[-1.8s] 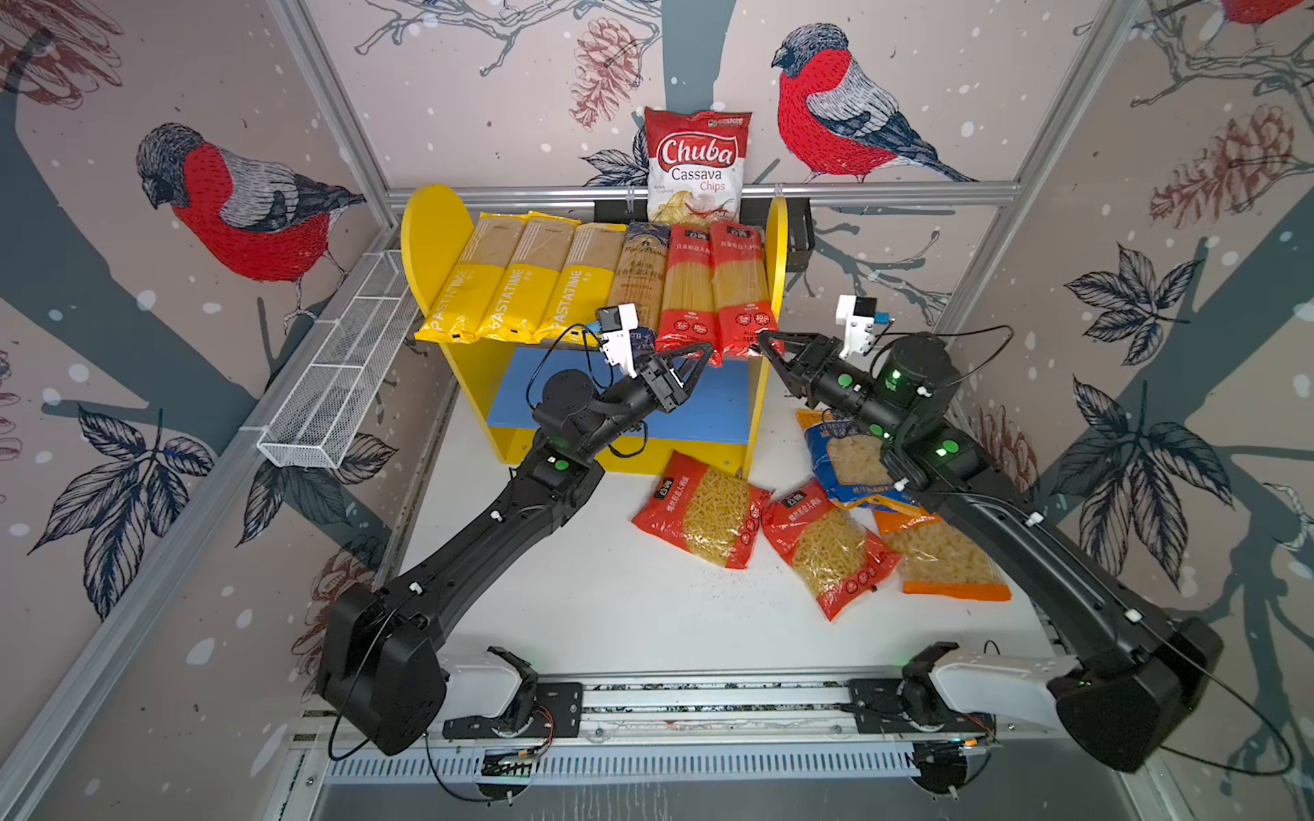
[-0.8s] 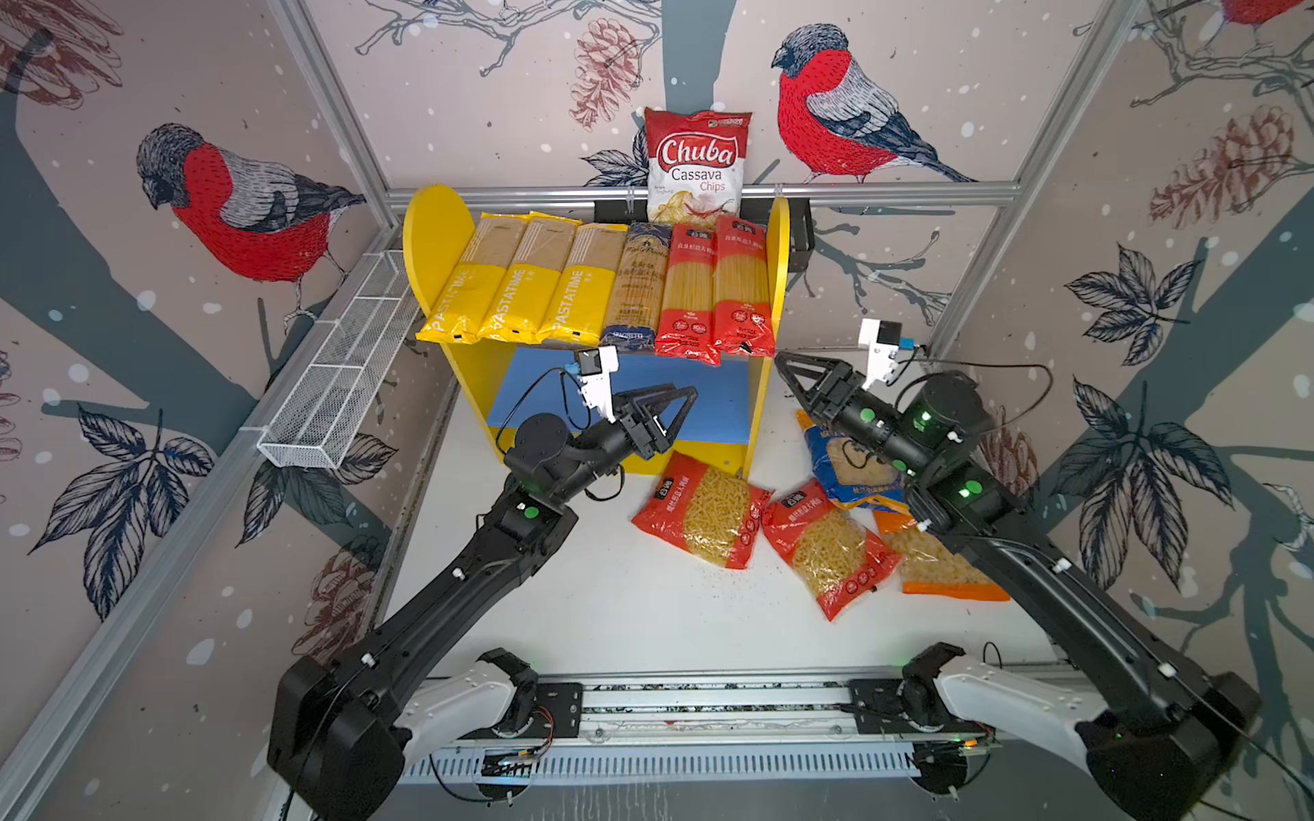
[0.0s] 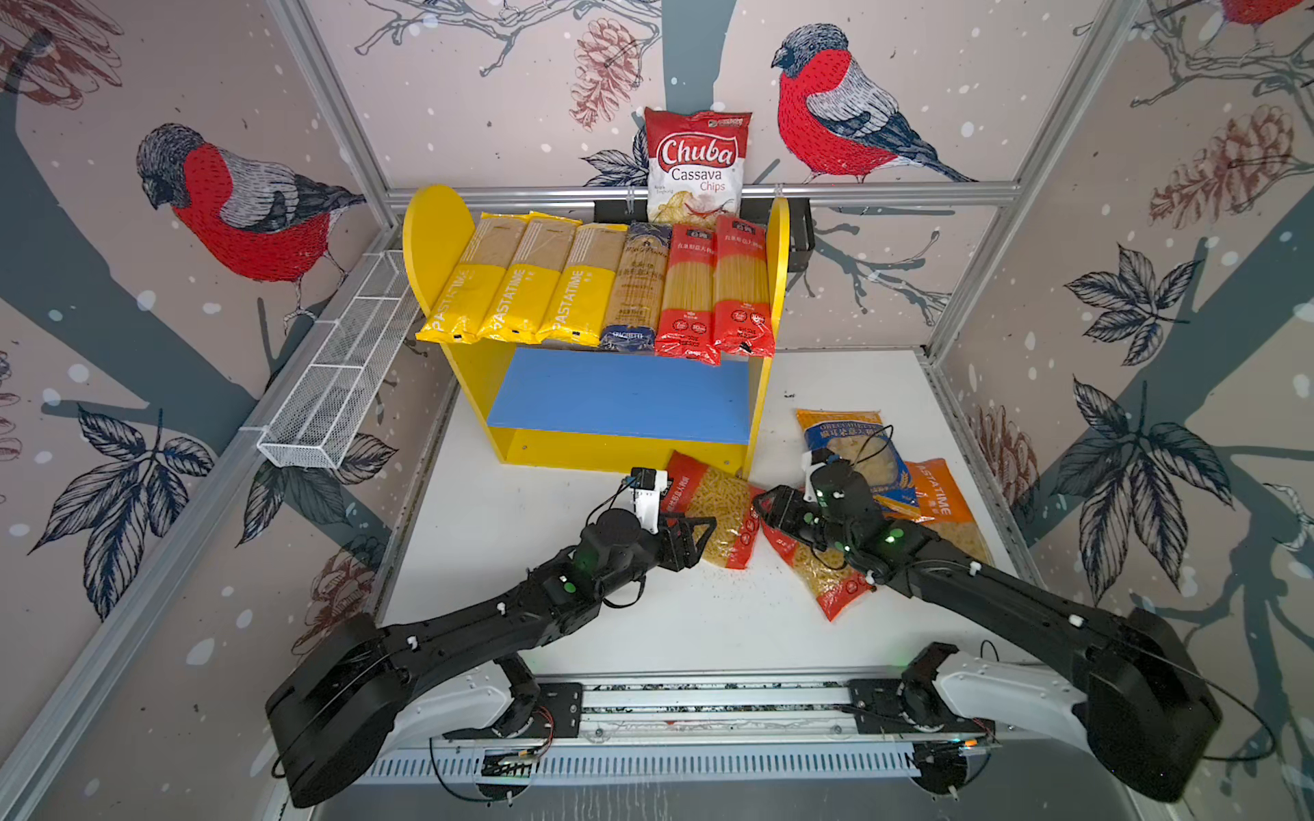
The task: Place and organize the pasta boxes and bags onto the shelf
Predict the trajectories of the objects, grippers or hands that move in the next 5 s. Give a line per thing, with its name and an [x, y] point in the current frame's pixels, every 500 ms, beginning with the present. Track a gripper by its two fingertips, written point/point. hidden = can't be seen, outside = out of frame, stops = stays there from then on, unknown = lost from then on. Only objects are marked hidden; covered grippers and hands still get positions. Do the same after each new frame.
red short pasta bag: [704, 509] [704, 509] [690, 512] [660, 521] [655, 526] [648, 528] [643, 531] [643, 532] [637, 535] [661, 534] [661, 519]
robot's left gripper: [686, 516]/[714, 521] [684, 520]/[713, 522] [670, 520]/[699, 519] [615, 519]/[643, 509] [594, 537]/[621, 523] [586, 543]/[610, 527] [579, 545]/[606, 528] [591, 549]/[614, 535] [590, 529]/[611, 516] [586, 501]/[608, 488] [587, 496]/[610, 484]
robot's right gripper: [755, 500]/[775, 511] [747, 511]/[769, 521] [732, 524]/[748, 531] [667, 559]/[678, 560] [709, 527]/[727, 532] [666, 564]/[680, 566] [683, 551]/[705, 556] [659, 536]/[677, 545] [654, 535]/[657, 536] [667, 528]/[670, 527] [666, 508]/[669, 508]

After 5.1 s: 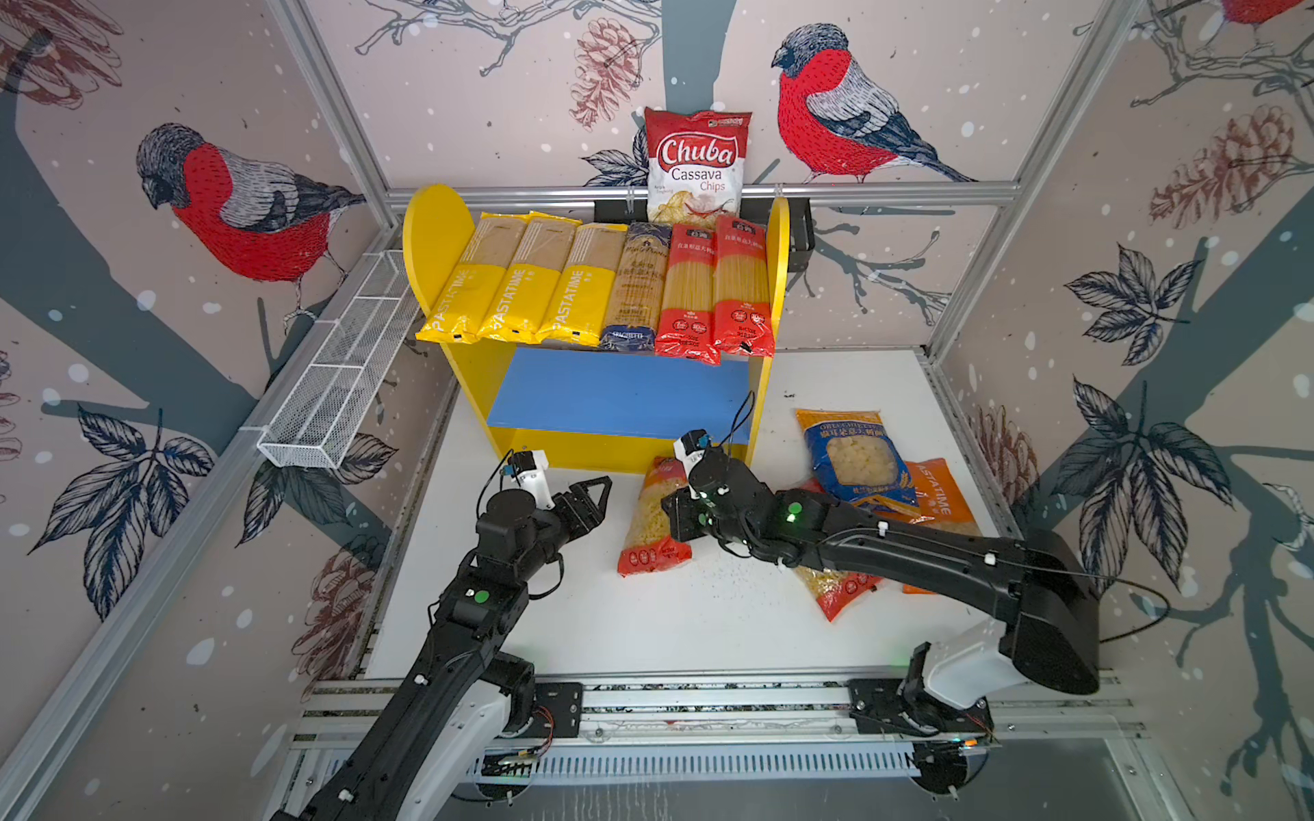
red short pasta bag: [659, 515] [638, 493] [629, 444] [650, 436] [651, 434] [632, 428] [614, 410] [618, 411] [611, 409] [601, 406] [599, 404]
robot's left gripper: [586, 493]/[609, 481] [569, 468]/[594, 456] [549, 449]/[573, 434] [567, 472]/[589, 455] [586, 503]/[601, 478] [594, 483]/[603, 458] [582, 468]/[590, 445] [583, 478]/[593, 453] [595, 454]/[603, 433] [586, 455]/[595, 432] [587, 465]/[597, 440]
robot's right gripper: [662, 503]/[665, 502] [645, 473]/[649, 472] [627, 429]/[631, 428] [666, 436]/[668, 436] [665, 435]/[667, 437] [637, 425]/[639, 427] [611, 384]/[612, 386] [639, 413]/[641, 415] [619, 400]/[623, 406] [617, 418]/[629, 433] [604, 428]/[607, 432]

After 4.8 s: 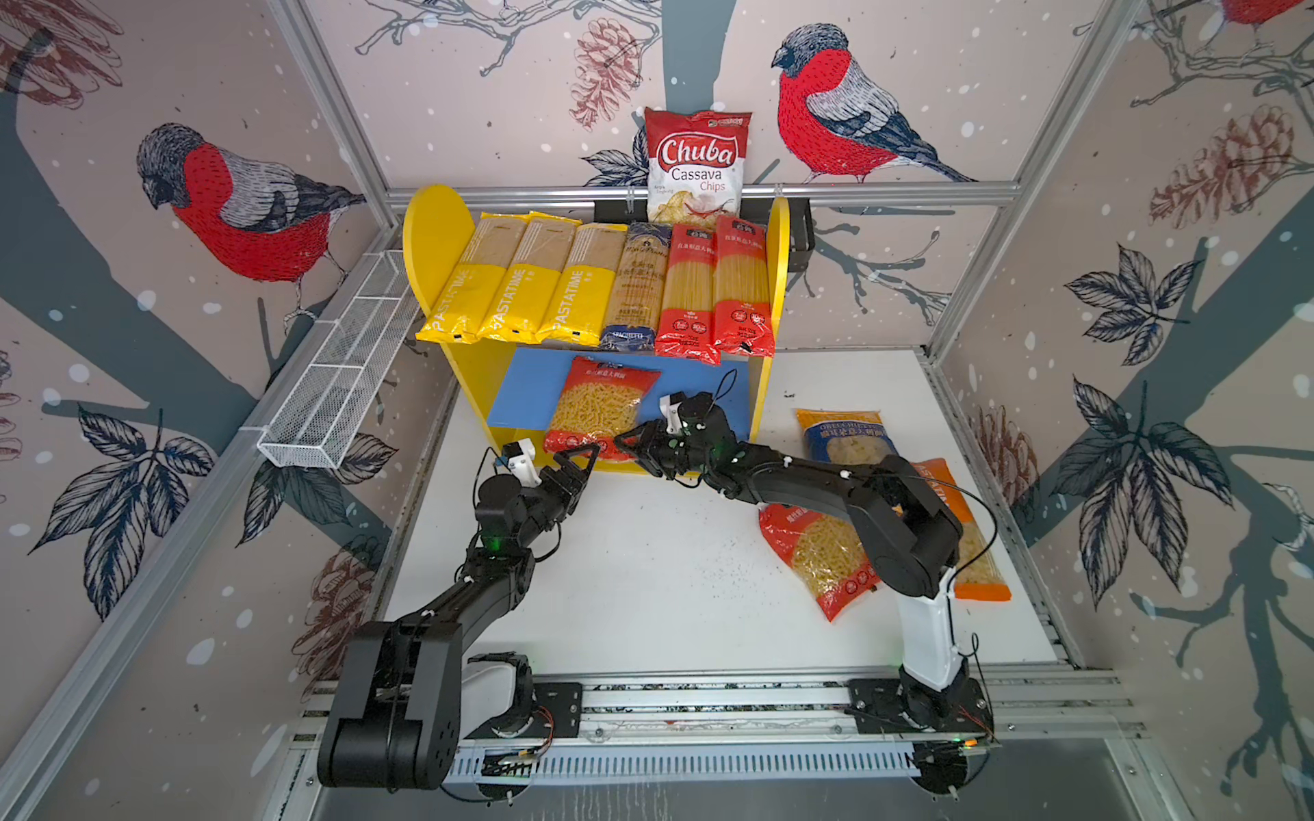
red short pasta bag: [599, 406] [598, 401] [597, 396] [564, 384] [542, 388] stops
red short pasta bag: [827, 548] [827, 548] [827, 548] [827, 548] [827, 548] [827, 548] [827, 548] [827, 548] [826, 548] [818, 548] [782, 547]
robot's left gripper: [587, 472]/[597, 447] [588, 445]/[597, 421] [592, 429]/[596, 417] [564, 401]/[565, 399] [538, 414]/[539, 412] [533, 408]/[534, 406] [529, 420]/[533, 405] [514, 452]/[527, 425] [594, 492]/[621, 476] [653, 514]/[684, 509] [633, 509]/[661, 500]
robot's right gripper: [615, 440]/[624, 450] [606, 427]/[612, 435] [641, 466]/[650, 478] [642, 485]/[652, 497] [646, 486]/[656, 498] [645, 486]/[655, 497] [644, 485]/[654, 496] [656, 491]/[668, 501] [743, 501]/[762, 510] [793, 537]/[816, 547] [710, 533]/[732, 543]

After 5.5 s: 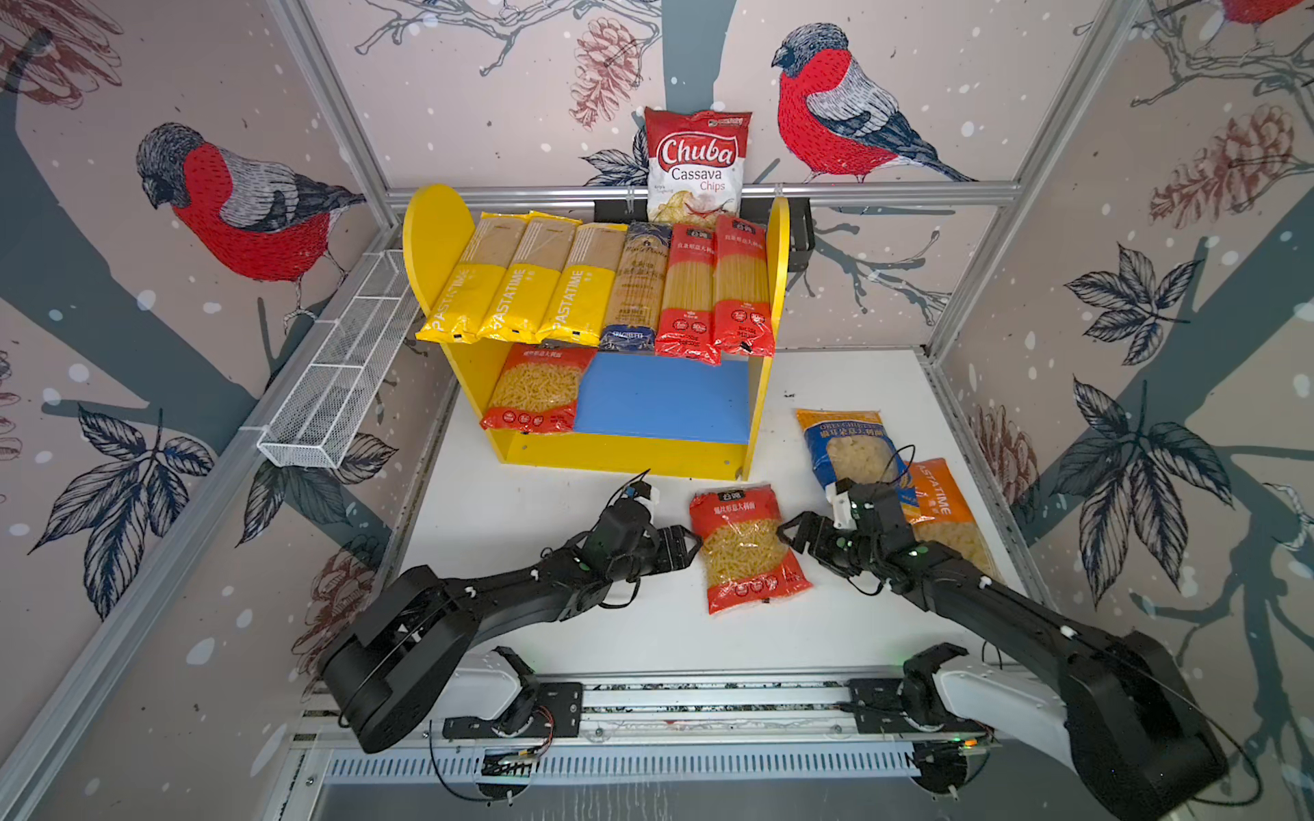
red short pasta bag: [745, 546] [737, 546] [725, 543] [707, 540] [686, 531] [656, 484] [636, 447] [642, 427] stops
robot's left gripper: [674, 549]/[702, 542] [677, 548]/[701, 540] [679, 555]/[703, 547] [668, 544]/[685, 536] [616, 510]/[634, 497] [566, 476]/[586, 459] [540, 463]/[567, 445] [558, 475]/[581, 455] [585, 479]/[601, 456] [600, 467]/[612, 447] [600, 474]/[611, 452]
robot's right gripper: [778, 532]/[807, 549] [746, 558]/[766, 570] [751, 541]/[772, 559] [729, 542]/[734, 546] [700, 526]/[702, 527] [666, 463]/[667, 464] [624, 405]/[625, 405] [648, 410]/[650, 411] [663, 419]/[667, 422] [657, 418]/[660, 421] [653, 410]/[655, 413]

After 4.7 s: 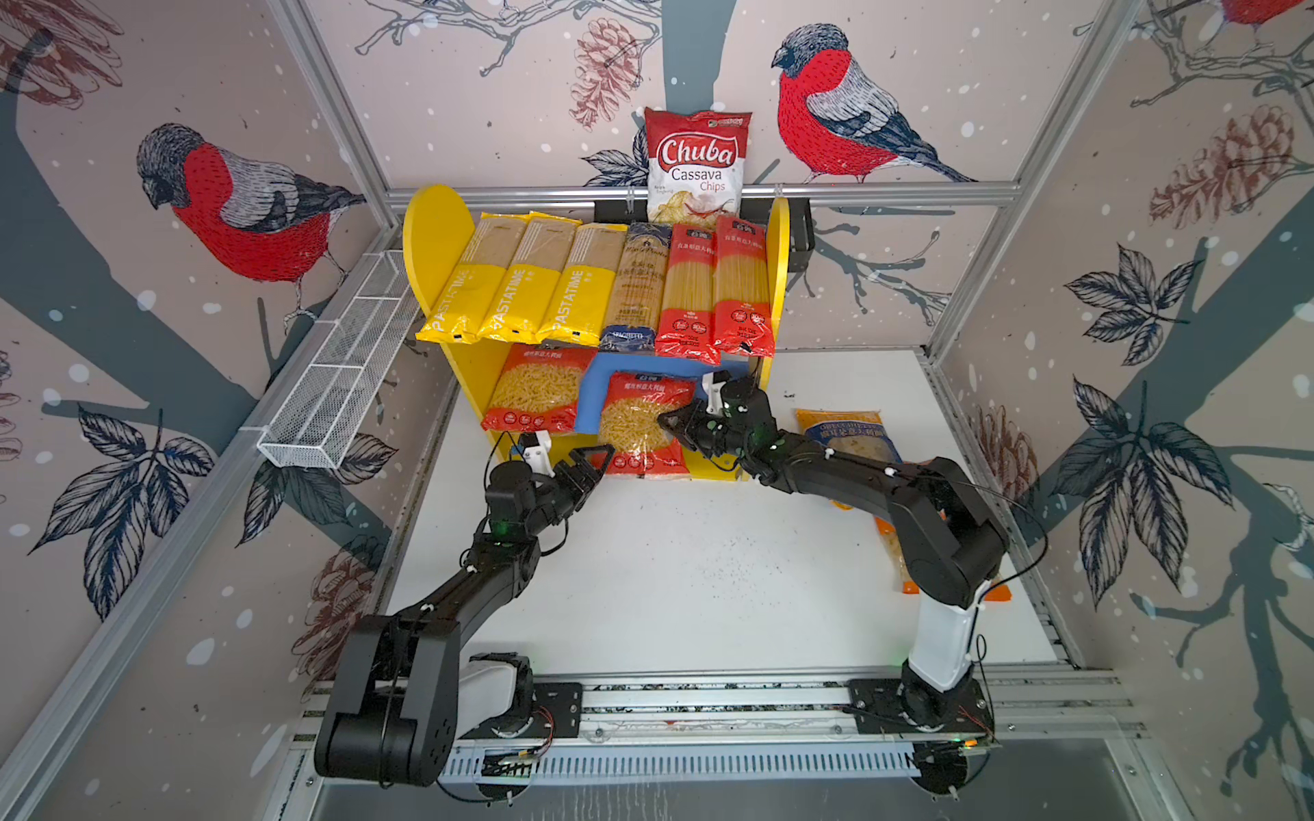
red short pasta bag: [645, 423] [645, 420] [644, 412] [640, 400] [626, 390] stops
robot's left gripper: [599, 471]/[613, 450] [610, 458]/[616, 444] [611, 438]/[612, 436] [608, 414]/[610, 412] [586, 413]/[592, 406] [568, 422]/[579, 413] [565, 431]/[577, 422] [592, 469]/[608, 462] [655, 514]/[680, 518] [701, 515]/[727, 523] [695, 515]/[721, 523]
robot's right gripper: [659, 417]/[661, 420] [651, 409]/[657, 416] [652, 445]/[669, 462] [650, 437]/[660, 448] [642, 425]/[643, 427] [646, 425]/[647, 427] [638, 428]/[639, 429] [650, 460]/[664, 469] [747, 501]/[767, 510] [857, 513]/[881, 533] [851, 464]/[875, 481]

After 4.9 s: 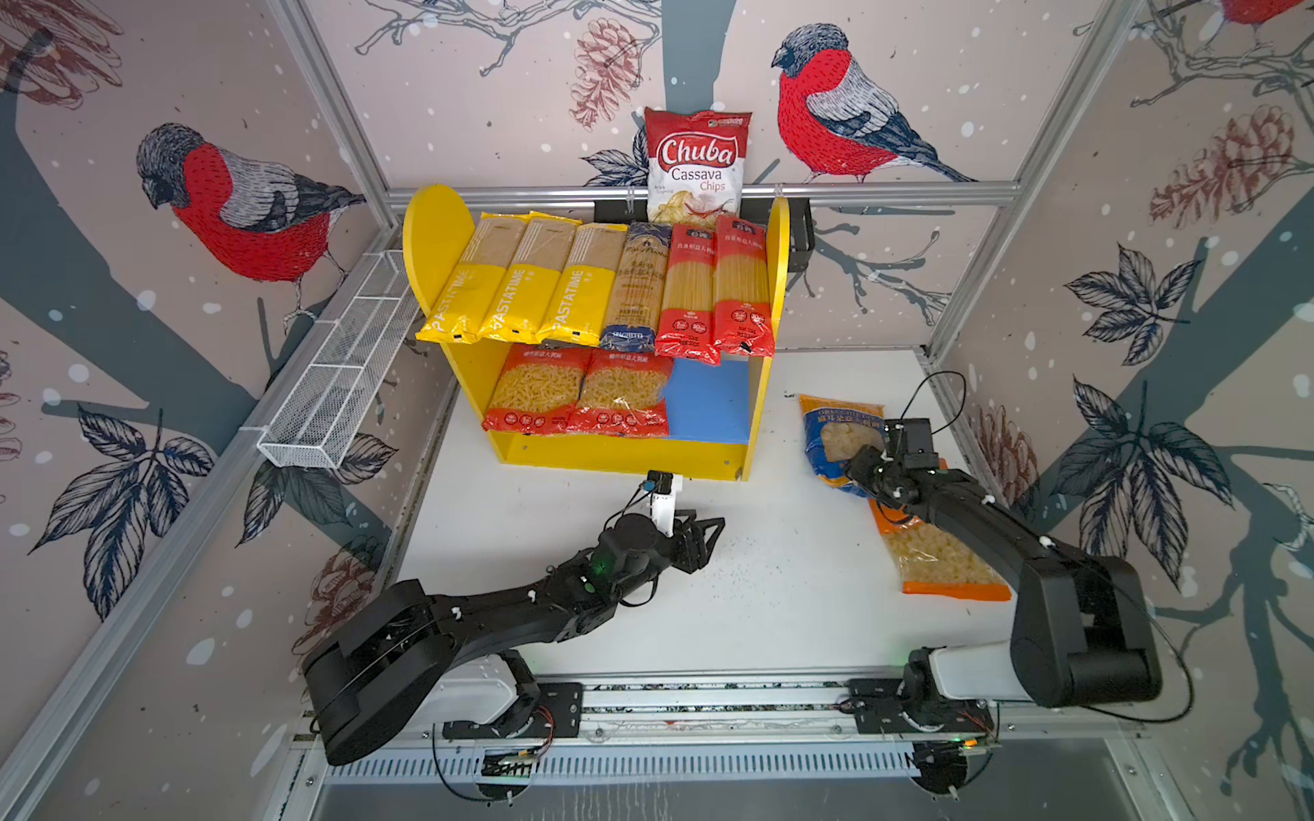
orange pasta bag: [936, 534] [930, 536] [895, 540] [817, 555] [770, 564] [773, 564] [772, 565] [760, 568] [736, 545] [708, 495] [684, 435]
robot's left gripper: [697, 514]/[723, 522] [704, 515]/[730, 524] [700, 514]/[726, 524] [699, 510]/[725, 517] [680, 516]/[709, 519] [687, 546]/[717, 548] [703, 565]/[724, 566] [708, 570]/[709, 570] [692, 570]/[693, 570] [670, 531]/[671, 531] [639, 465]/[640, 465]
robot's right gripper: [849, 464]/[872, 481] [903, 492]/[932, 518] [855, 517]/[881, 540] [737, 530]/[764, 545] [763, 534]/[791, 551] [825, 532]/[852, 563] [817, 541]/[837, 564] [803, 545]/[807, 548] [768, 512]/[772, 514] [731, 447]/[735, 449] [708, 397]/[712, 398]

